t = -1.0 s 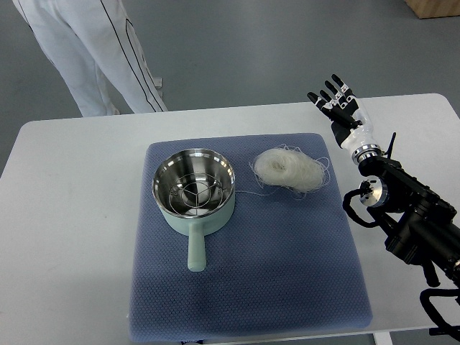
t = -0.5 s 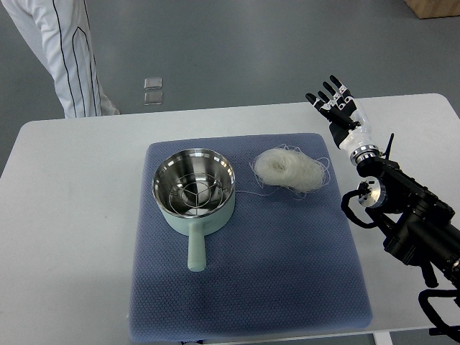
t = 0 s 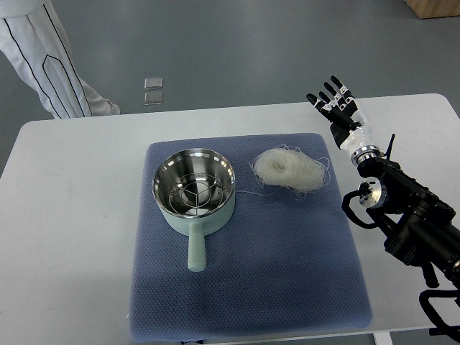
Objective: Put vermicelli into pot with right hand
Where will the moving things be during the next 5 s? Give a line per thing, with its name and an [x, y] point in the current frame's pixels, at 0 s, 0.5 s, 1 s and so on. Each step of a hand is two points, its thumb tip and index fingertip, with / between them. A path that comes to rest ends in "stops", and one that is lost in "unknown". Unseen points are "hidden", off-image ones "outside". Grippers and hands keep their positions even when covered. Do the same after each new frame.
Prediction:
white vermicelli bundle: [290, 170] [290, 170] [290, 170] [290, 170] [289, 170] [287, 169] [287, 168] [285, 152] [278, 105] [212, 124] [187, 167]
right robot hand: [308, 96]/[333, 77] [313, 97]/[337, 78] [311, 104]/[330, 68] [308, 175]/[285, 126] [304, 186]/[277, 141] [297, 191]/[271, 148] [296, 184]/[277, 150] [293, 163]/[278, 136] [286, 118]/[273, 88] [225, 136]/[202, 103] [202, 177]/[178, 145]

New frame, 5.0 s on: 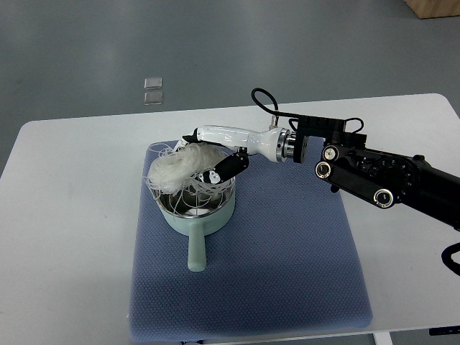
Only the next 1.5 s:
white vermicelli bundle: [187, 167] [196, 180] [199, 187] [200, 188]
right robot hand: [201, 178]/[178, 146] [208, 185]/[179, 149] [211, 165]/[184, 112] [208, 130]/[190, 70]

